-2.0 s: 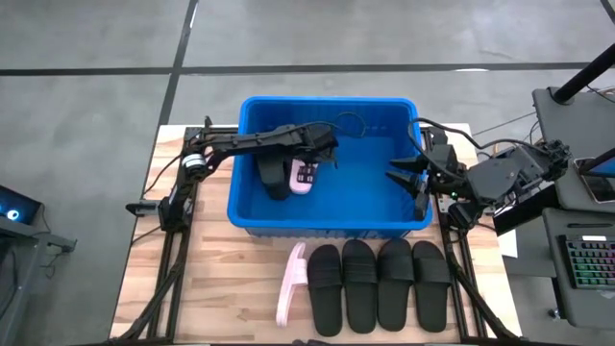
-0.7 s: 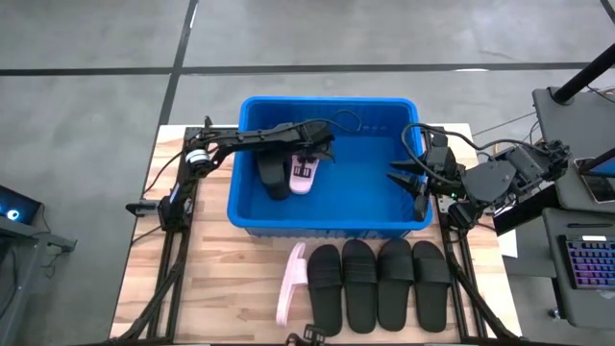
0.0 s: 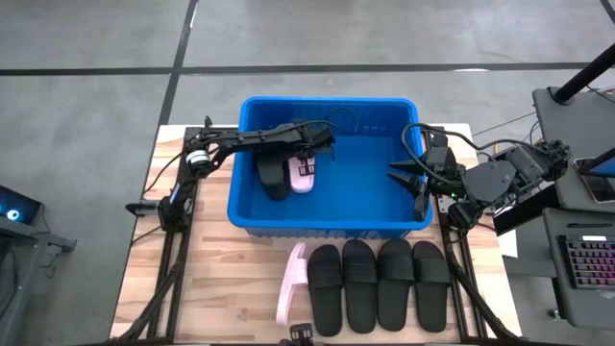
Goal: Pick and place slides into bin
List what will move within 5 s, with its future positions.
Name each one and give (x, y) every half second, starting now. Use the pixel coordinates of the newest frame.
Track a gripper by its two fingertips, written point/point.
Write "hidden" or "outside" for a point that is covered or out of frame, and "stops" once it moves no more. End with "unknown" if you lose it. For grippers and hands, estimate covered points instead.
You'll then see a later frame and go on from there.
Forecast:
left gripper: (304, 156)/(304, 149) (304, 156)/(304, 145) (306, 161)/(305, 144) (303, 205)/(305, 186) (300, 249)/(306, 229) (297, 292)/(307, 271) (296, 292)/(305, 272) (294, 292)/(303, 273) (293, 284)/(298, 275) (292, 287)/(296, 278) (303, 284)/(307, 277)
right gripper: (387, 173)/(388, 164) (387, 173)/(388, 164) (387, 173)/(388, 165) (391, 175)/(392, 168) (394, 177)/(395, 170) (398, 180)/(399, 172) (397, 183)/(398, 175) (396, 186)/(397, 179) stops

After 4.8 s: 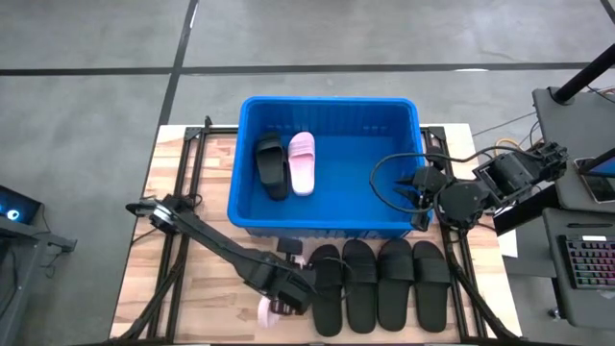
pink slide: (283, 289) (314, 273) (337, 182) (329, 157) (312, 153) (300, 149) (300, 151) stops
left gripper: (291, 288)/(295, 281) (319, 269)/(322, 262) (336, 185)/(336, 177) (328, 160)/(327, 153) (313, 156)/(311, 149) (302, 151)/(300, 144) (302, 154)/(299, 146) (302, 156)/(299, 147) (311, 163)/(309, 152) (322, 171)/(321, 158) (333, 179)/(333, 163)

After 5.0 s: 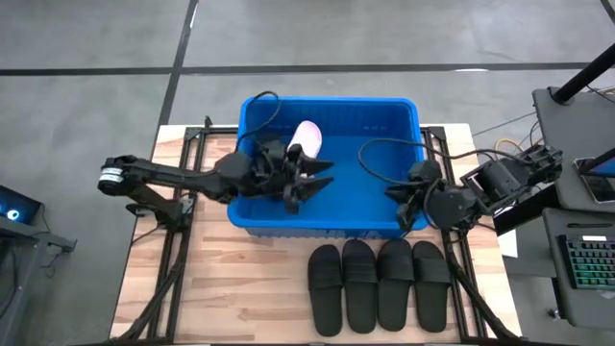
black slide: (325, 289) (325, 289) (325, 289) (325, 289) (325, 289) (325, 289) (313, 294) (307, 269) (326, 208) (342, 180) (343, 167)
left gripper: (333, 179)/(333, 163) (302, 187)/(302, 175) (271, 195)/(271, 187) (248, 203)/(248, 199) (256, 209)/(256, 205) (258, 210)/(258, 206) (259, 210)/(259, 206) (260, 210)/(260, 206) (260, 211)/(260, 207) (257, 198)/(256, 194) (253, 176)/(252, 172)
right gripper: (384, 193)/(386, 187) (366, 228)/(366, 218) (347, 263)/(345, 249) (332, 292)/(328, 274) (330, 297)/(327, 279) (331, 291)/(328, 280) (322, 290)/(320, 283) (318, 262)/(317, 255) (333, 203)/(333, 195) (341, 177)/(342, 170) (342, 164)/(343, 157)

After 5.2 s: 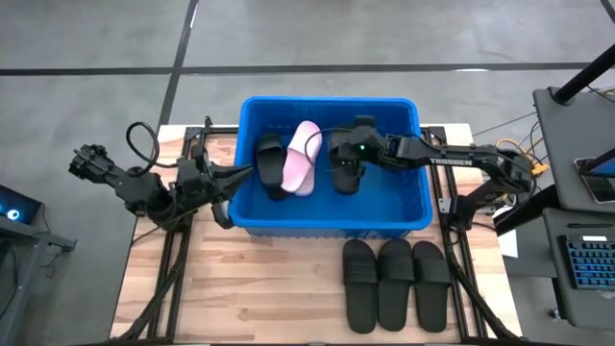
black slide: (344, 161) (345, 161) (338, 161) (331, 162) stops
black slide: (360, 285) (360, 285) (360, 285) (360, 285) (360, 285) (360, 285) (360, 285) (360, 285) (360, 285) (360, 285) (360, 267)
left gripper: (254, 169)/(252, 165) (255, 171)/(254, 167) (259, 174)/(258, 170) (263, 177)/(262, 173) (263, 177)/(262, 173) (262, 176)/(261, 173) (261, 176)/(260, 172) (260, 175)/(259, 171) (262, 177)/(261, 173) stops
right gripper: (343, 158)/(344, 151) (343, 159)/(344, 152) (336, 159)/(338, 152) (330, 160)/(332, 153) (329, 160)/(332, 146) (339, 171)/(342, 157) (357, 190)/(359, 180) (370, 211)/(372, 205) (367, 245)/(368, 235) (364, 278)/(363, 265) (363, 271)/(362, 258)

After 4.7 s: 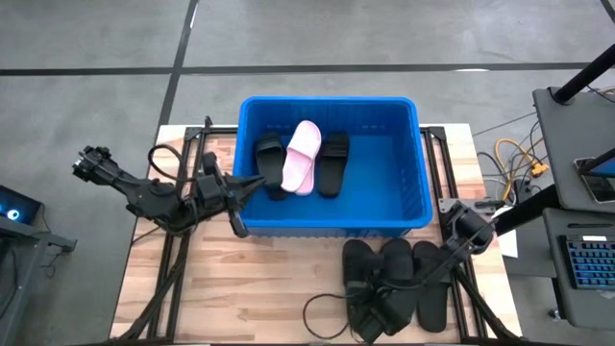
black slide: (360, 285) (360, 256) (359, 226) (352, 197) (338, 171) (329, 153) (331, 148) (331, 149) (332, 152) (331, 156) (331, 158)
left gripper: (265, 180)/(264, 176) (264, 179)/(263, 175) (262, 178)/(261, 174) (256, 180)/(255, 176) (242, 184)/(241, 180) (233, 185)/(232, 181) (231, 181)/(230, 176) (232, 179)/(231, 175) stops
right gripper: (362, 291)/(361, 277) (363, 258)/(362, 246) (364, 225)/(362, 215) (357, 194)/(356, 186) (338, 167)/(339, 160) (327, 149)/(329, 142) (328, 144)/(330, 137) (329, 145)/(331, 138) (330, 148)/(332, 140) (330, 151)/(332, 136) (327, 150)/(330, 133)

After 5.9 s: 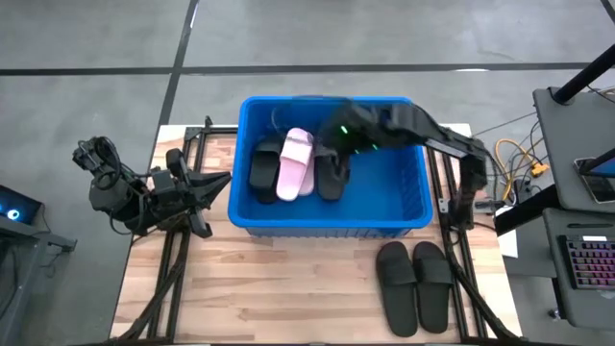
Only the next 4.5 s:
black slide: (397, 288) (397, 288) (397, 288) (397, 288) (397, 288) (395, 291) (374, 305) (372, 253) (377, 184) (377, 158)
left gripper: (232, 177)/(231, 173) (235, 181)/(234, 177) (240, 188)/(239, 184) (243, 193)/(242, 188) (244, 193)/(243, 188) (244, 193)/(243, 188) (244, 193)/(243, 188) (244, 193)/(243, 188) (244, 193)/(243, 188) (241, 187)/(240, 184)
right gripper: (322, 147)/(326, 130) (362, 234)/(365, 216) (386, 285)/(387, 267) (393, 294)/(393, 278) (395, 289)/(394, 279) (393, 289)/(392, 282) (375, 297)/(372, 290) (373, 246)/(371, 238) (376, 179)/(375, 171) (376, 154)/(377, 147)

